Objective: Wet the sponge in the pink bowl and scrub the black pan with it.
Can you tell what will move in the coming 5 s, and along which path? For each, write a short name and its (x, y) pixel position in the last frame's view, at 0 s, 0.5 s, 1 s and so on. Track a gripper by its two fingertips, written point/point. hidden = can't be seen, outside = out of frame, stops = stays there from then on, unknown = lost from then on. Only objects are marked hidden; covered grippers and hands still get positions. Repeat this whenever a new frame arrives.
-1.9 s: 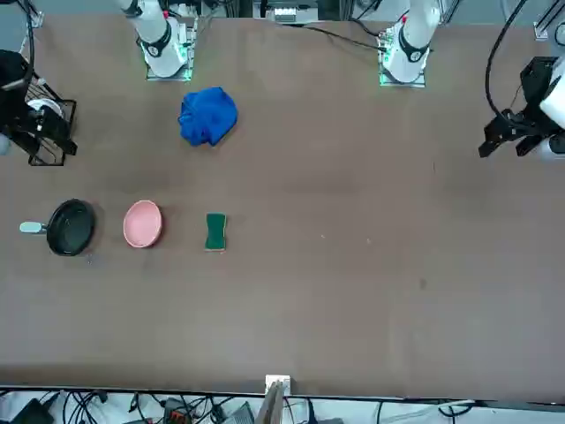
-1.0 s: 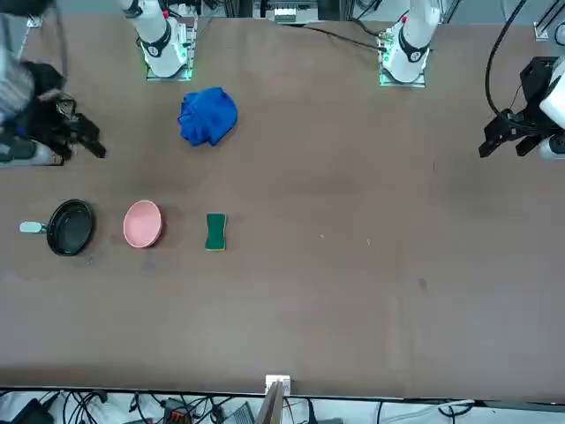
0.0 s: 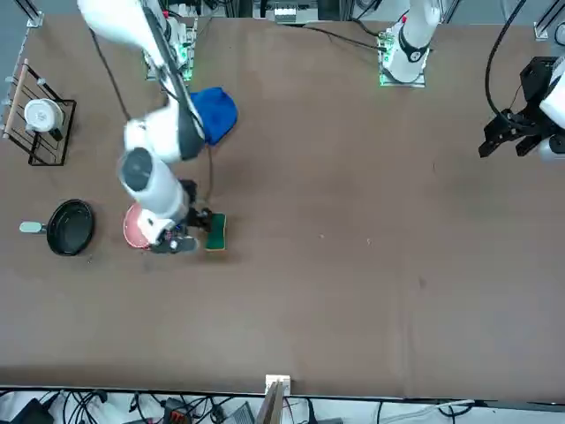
green and yellow sponge: (215, 231) (215, 231) (215, 231) (213, 231) (194, 225) (158, 217) (138, 217) (140, 221) (143, 225) (132, 219) (97, 215)
left gripper: (210, 229)/(184, 228) (226, 229)/(200, 228) (226, 231)/(207, 231) (222, 230)/(205, 230) (203, 223)/(186, 223) (168, 215)/(149, 215) (146, 216)/(129, 216) (149, 219)/(132, 220) (152, 223)/(135, 223) (140, 216)/(123, 219) (104, 211)/(88, 215)

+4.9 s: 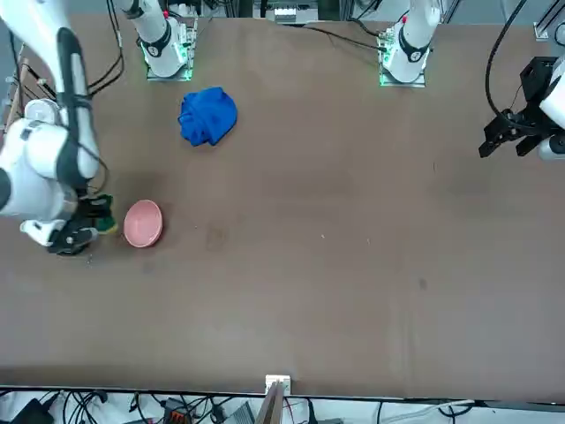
green and yellow sponge: (105, 215) (74, 216) (62, 218) (63, 228) (71, 227) (77, 220) (67, 222) (67, 232) (77, 232) (79, 221) (69, 221)
left gripper: (112, 211)/(96, 215) (80, 212)/(65, 217) (68, 215)/(53, 220) (69, 225)/(55, 230) (77, 223)/(63, 229) (83, 217)/(69, 222) (72, 219)/(58, 224) (73, 229)/(59, 234) (84, 229)/(69, 234) (85, 218)/(71, 223) (75, 217)/(61, 223)

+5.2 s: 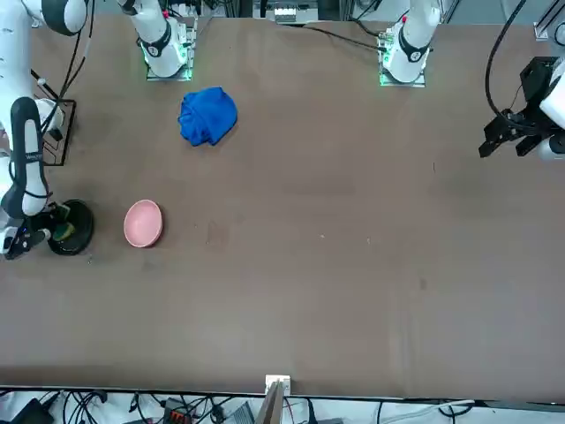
green and yellow sponge: (62, 223) (70, 237) (79, 230) (72, 230) (65, 230) (70, 234) (76, 235) (77, 232) (117, 233) (179, 224) (208, 221)
left gripper: (68, 219)/(54, 224) (76, 233)/(62, 238) (85, 226)/(71, 231) (78, 227)/(64, 232) (71, 227)/(57, 232) (77, 231)/(62, 236) (82, 231)/(68, 237) (84, 228)/(69, 233) (124, 229)/(108, 234) (187, 221)/(171, 224) (217, 219)/(200, 221)

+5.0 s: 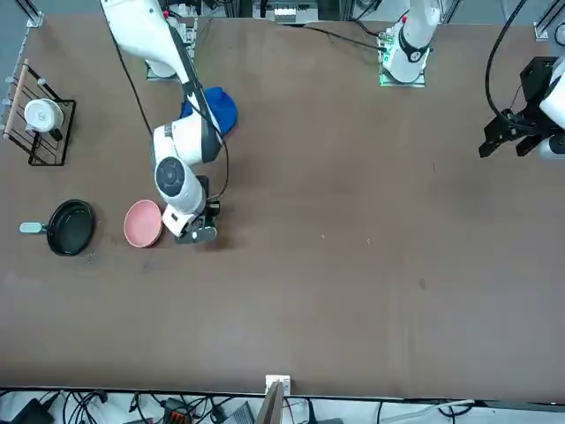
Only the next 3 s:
left gripper: (217, 219)/(200, 221) (222, 223)/(206, 224) (225, 223)/(204, 224) (227, 223)/(201, 224) (188, 223)/(158, 223) (136, 202)/(102, 203) (96, 167)/(59, 170)

